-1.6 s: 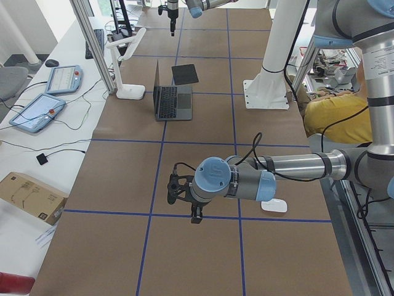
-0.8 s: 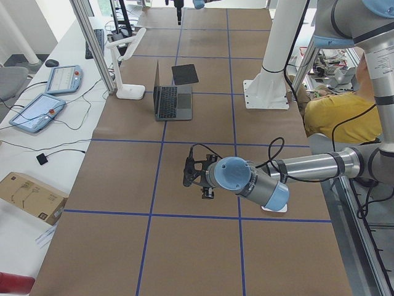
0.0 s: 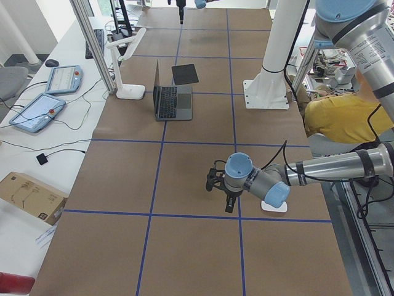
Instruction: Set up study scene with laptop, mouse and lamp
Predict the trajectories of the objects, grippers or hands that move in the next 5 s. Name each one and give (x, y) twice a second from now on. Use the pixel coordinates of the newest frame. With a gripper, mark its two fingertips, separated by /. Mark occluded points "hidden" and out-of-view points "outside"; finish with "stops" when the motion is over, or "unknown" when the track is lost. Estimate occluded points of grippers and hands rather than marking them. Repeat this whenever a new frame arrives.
robot's left gripper: (229, 208)/(233, 189) (250, 216)/(254, 196) (257, 217)/(261, 197) (263, 210)/(265, 191) (270, 210)/(272, 193) (273, 211)/(274, 193) (276, 209)/(277, 192) (279, 213)/(279, 196) (279, 216)/(280, 199) (279, 216)/(280, 201) (279, 214)/(280, 203)
robot's right gripper: (182, 25)/(182, 19) (192, 16)/(192, 11) (203, 12)/(203, 7) stops

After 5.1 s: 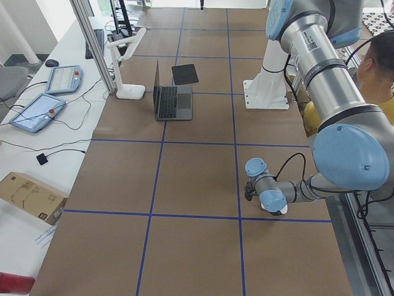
white computer mouse: (275, 207) (268, 191) (262, 176) (255, 161) (230, 131) (215, 107) (203, 85) (194, 73) (190, 69) (185, 66) (187, 70)
robot's left gripper: (279, 214)/(280, 202) (281, 205)/(282, 193) (278, 192)/(278, 181) (259, 167)/(259, 157) (235, 138)/(234, 130) (218, 110)/(217, 102) (207, 88)/(206, 82) (197, 72)/(196, 67) (189, 69)/(188, 63) (190, 71)/(189, 66) (191, 75)/(190, 69)

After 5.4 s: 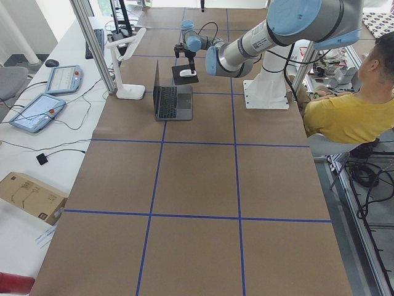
robot's left gripper: (193, 74)/(192, 69) (192, 74)/(191, 67) (193, 71)/(192, 62) (194, 72)/(194, 63) (181, 96)/(185, 85) (161, 132)/(170, 120) (156, 187)/(167, 169) (171, 237)/(182, 214) (174, 249)/(182, 223) (172, 239)/(177, 213) (171, 231)/(174, 206)
robot's right gripper: (203, 13)/(203, 8) (203, 13)/(203, 8) (202, 13)/(203, 8) (202, 13)/(202, 8) (202, 13)/(202, 8) (200, 10)/(201, 5) (197, 4)/outside stops

